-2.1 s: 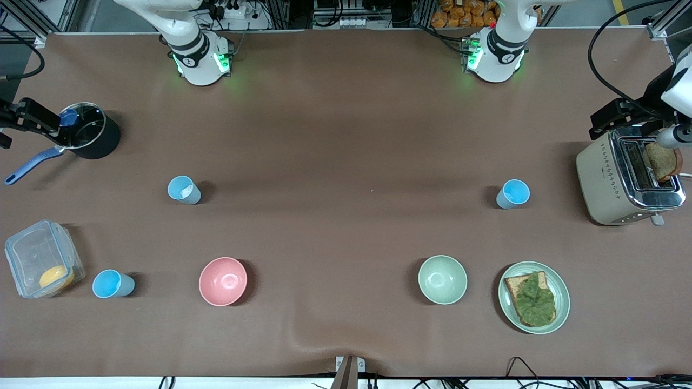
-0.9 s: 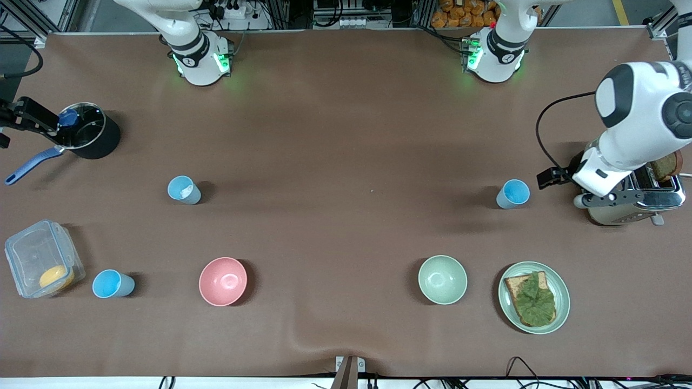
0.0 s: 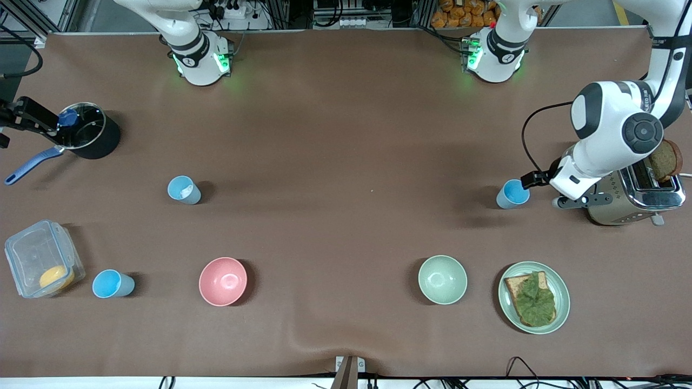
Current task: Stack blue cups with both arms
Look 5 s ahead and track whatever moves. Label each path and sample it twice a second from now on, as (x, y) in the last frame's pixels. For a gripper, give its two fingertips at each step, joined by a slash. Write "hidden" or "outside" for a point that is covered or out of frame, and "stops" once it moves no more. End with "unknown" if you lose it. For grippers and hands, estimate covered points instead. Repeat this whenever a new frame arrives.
robot's left gripper: (525, 187)/(556, 184) (520, 190)/(550, 187) (516, 195)/(545, 192) (519, 195)/(547, 192) (516, 195)/(544, 192) (517, 195)/(535, 193) (523, 196)/(524, 196) (527, 202)/(529, 201) stops
robot's right gripper: (11, 144)/(61, 141) (11, 144)/(61, 141) (11, 144)/(62, 141) (12, 144)/(63, 141) (16, 137)/(66, 134) (19, 135)/(69, 131) (19, 134)/(69, 131) (16, 132)/(66, 128) (16, 129)/(66, 125) (16, 129)/(66, 125) (29, 123)/(77, 118)

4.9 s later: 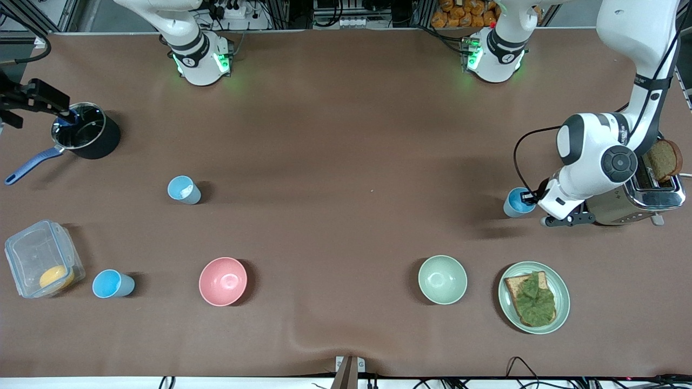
blue cup: (519, 202) (519, 202) (518, 202) (515, 203) (517, 205) (520, 207) (523, 209) (526, 211) (528, 212) (530, 214) (524, 216)
pale blue cup: (184, 190) (184, 190) (184, 190) (184, 190) (184, 190) (184, 190) (192, 188) (236, 174) (280, 161) (323, 147) (350, 142)
robot's left gripper: (528, 203)/(530, 203) (528, 203)/(530, 203) (527, 203)/(528, 203) (524, 203)/(525, 203) (527, 207)/(528, 207) (529, 209)/(531, 209) (532, 210)/(534, 209) (538, 212)/(540, 212) (543, 214)/(544, 214) (542, 216)/(543, 216) (537, 217)/(538, 217)
robot's right gripper: (25, 124)/(74, 120) (72, 139)/(114, 132) (122, 177)/(156, 171) (132, 198)/(163, 191) (142, 197)/(171, 190) (150, 193)/(175, 187) (165, 190)/(171, 189) (178, 190)/(179, 190) (239, 175)/(240, 175) (310, 143)/(311, 143) (342, 134)/(343, 134)

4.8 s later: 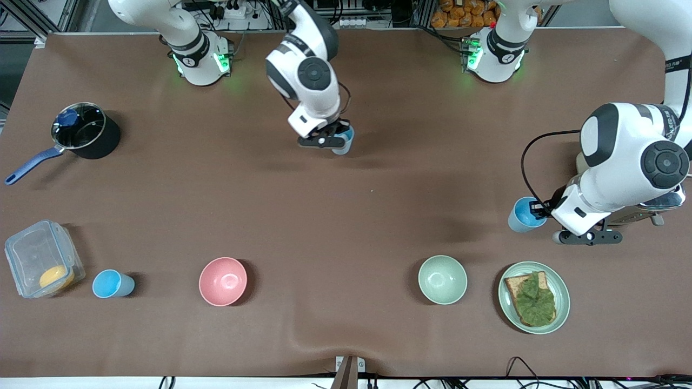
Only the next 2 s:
blue cup: (526, 215) (522, 216) (513, 215) (482, 207) (465, 203)
pale blue cup: (342, 138) (358, 145) (356, 152) stops
robot's left gripper: (537, 217)/(539, 217) (535, 218)/(536, 218) (526, 216)/(527, 216) (502, 211)/(504, 211) (448, 193)/(450, 193)
robot's right gripper: (329, 135)/(330, 135) (347, 141)/(348, 141) (339, 150)/(347, 151) (315, 149)/(344, 155) (257, 154)/(292, 156)

